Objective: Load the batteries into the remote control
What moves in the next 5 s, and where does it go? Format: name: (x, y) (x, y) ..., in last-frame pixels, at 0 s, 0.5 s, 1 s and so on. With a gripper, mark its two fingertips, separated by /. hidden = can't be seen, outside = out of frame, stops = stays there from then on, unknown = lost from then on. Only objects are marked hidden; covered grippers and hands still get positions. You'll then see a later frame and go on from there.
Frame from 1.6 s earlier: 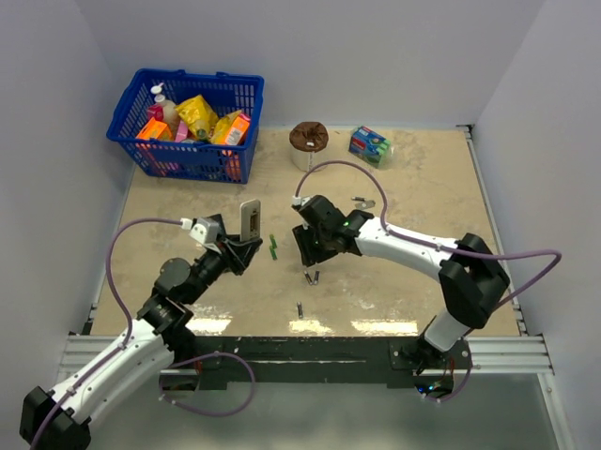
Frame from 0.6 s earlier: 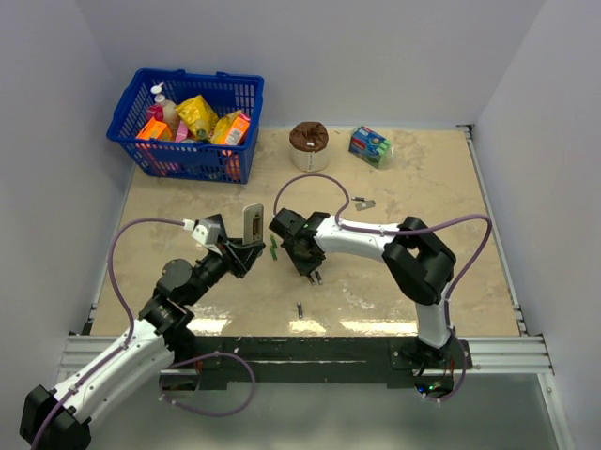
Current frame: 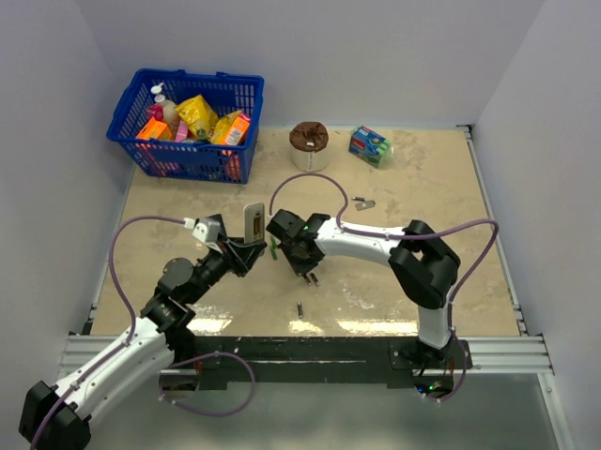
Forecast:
grey remote control: (254, 226) (257, 222) stops
small black battery: (306, 278) (291, 247) (276, 216) (263, 207) stops
robot's left gripper: (259, 238)/(265, 241) (265, 236)/(270, 238) (268, 229)/(272, 230) stops
robot's right gripper: (303, 271)/(303, 271) (291, 218)/(292, 217) (280, 198)/(280, 198) (262, 202)/(263, 201) (262, 195)/(262, 194) (260, 200)/(261, 199) (260, 203)/(261, 203) (262, 204)/(265, 203) stops

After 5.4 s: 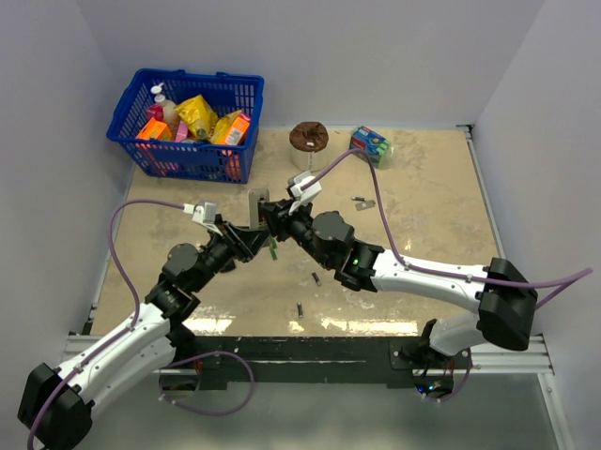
grey remote control: (259, 218) (261, 217) (262, 216) (261, 214) (257, 215) (253, 219) (251, 223) (252, 226) (251, 227) (234, 221) (228, 221)
small black battery: (262, 208) (264, 207) (266, 206) (295, 248) (328, 264) (336, 263) (341, 276) (345, 292) (348, 313) (349, 331) (349, 333)
robot's left gripper: (266, 227)/(270, 228) (267, 227)/(271, 228) (267, 225)/(271, 227) (267, 223)/(271, 225) (258, 226)/(263, 227) (256, 229)/(262, 230) (254, 233)/(260, 234) (254, 236)/(260, 238) (253, 236)/(259, 238) (238, 232)/(244, 233) (231, 231)/(238, 232)
robot's right gripper: (261, 206)/(268, 202) (262, 205)/(270, 201) (265, 202)/(274, 197) (267, 194)/(280, 185) (305, 210)/(324, 205) (342, 247)/(360, 246) (340, 259)/(352, 264) (337, 273)/(348, 279) (339, 276)/(353, 278) (297, 296)/(310, 292) (296, 304)/(302, 302)

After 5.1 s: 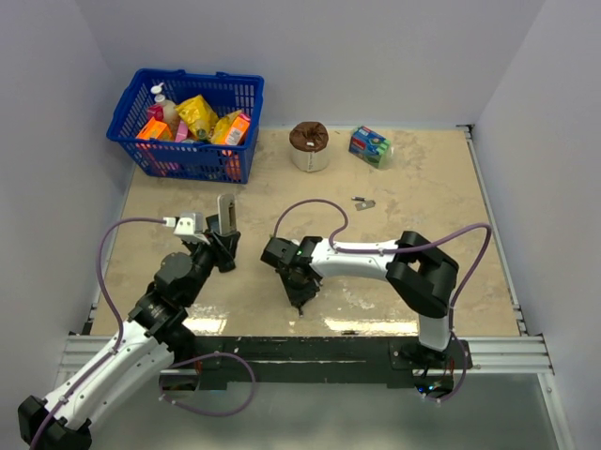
grey remote control: (227, 221) (237, 221) (247, 219) (253, 219) stops
small black battery: (300, 310) hidden hidden (263, 210) (257, 209) (255, 211) (254, 213) (256, 213) (256, 212) hidden hidden
robot's left gripper: (231, 231)/(238, 232) (241, 229)/(247, 230) (253, 229)/(258, 230) (261, 228)/(265, 229) stops
robot's right gripper: (297, 305)/(301, 303) (294, 290)/(295, 290) (274, 222)/(275, 222) (264, 193)/(265, 193) (257, 200)/(258, 199) (257, 203)/(258, 203) (253, 208)/(256, 206) (254, 206)/(259, 204) (254, 206)/(261, 203) stops

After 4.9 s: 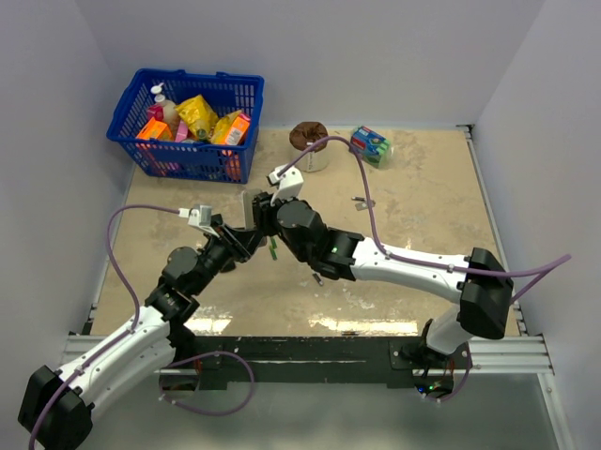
grey remote control: (254, 218) (254, 216) (258, 216) (264, 216) (268, 217) (272, 219) stops
robot's left gripper: (261, 228)/(266, 229) (261, 225)/(266, 226) (265, 229)/(270, 230) (268, 228)/(273, 229) (274, 227)/(278, 229) (277, 230)/(281, 233) (279, 231)/(283, 233) stops
robot's right gripper: (252, 206)/(264, 202) (251, 204)/(271, 196) (239, 205)/(262, 192) (284, 185)/(301, 169) (284, 211)/(290, 193) (279, 212)/(282, 201) (278, 209)/(281, 199) (278, 207)/(279, 202) (277, 207)/(277, 206) stops

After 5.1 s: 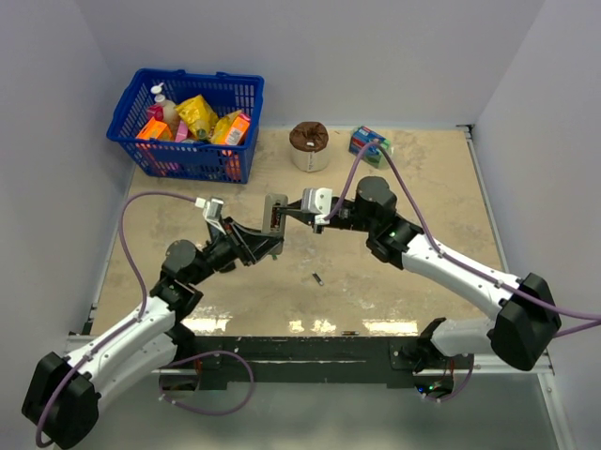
grey remote control: (274, 224) (269, 222) (260, 223) (251, 229) (251, 228) (251, 228) (255, 228) (260, 229) stops
small black battery: (318, 278) (318, 278) (318, 278) (318, 278) hidden hidden hidden (270, 243) (267, 232) (266, 226) (263, 220)
small black battery: (275, 217) (272, 216) (263, 217) (253, 223) (254, 222) (254, 222) (258, 222) stops
robot's left gripper: (280, 234)/(282, 236) (274, 231)/(278, 234) (257, 233)/(262, 233) (253, 239)/(259, 240) (254, 238)/(260, 238) (254, 238)/(260, 238) (258, 241)/(263, 241) (263, 238)/(268, 239) stops
robot's right gripper: (279, 209)/(279, 207) (280, 211)/(282, 203) (299, 221)/(313, 204) (320, 267)/(330, 261) (318, 284)/(326, 278) (319, 284)/(321, 283) (304, 268)/(304, 268) (274, 247)/(275, 247) (272, 238)/(272, 238) (267, 233)/(268, 233) (264, 228)/(264, 228)

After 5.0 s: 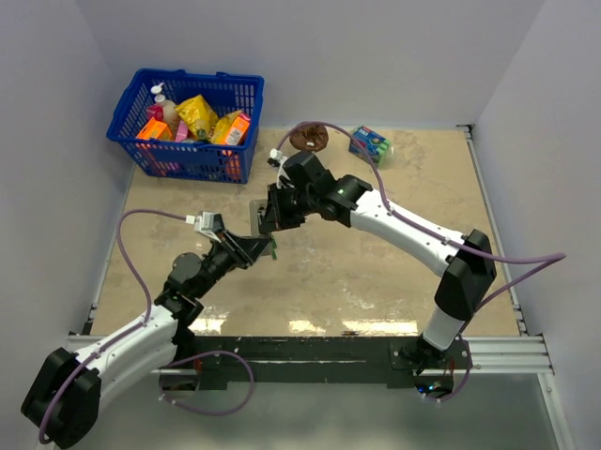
robot's right gripper: (264, 228)/(264, 228) (261, 224)/(267, 223) (258, 219)/(267, 217) (275, 214)/(280, 205) (272, 230)/(271, 216) (265, 232)/(264, 222) (263, 230)/(262, 222) (260, 230)/(259, 222) (268, 221)/(267, 211) (272, 227)/(270, 217) (271, 230)/(269, 216)

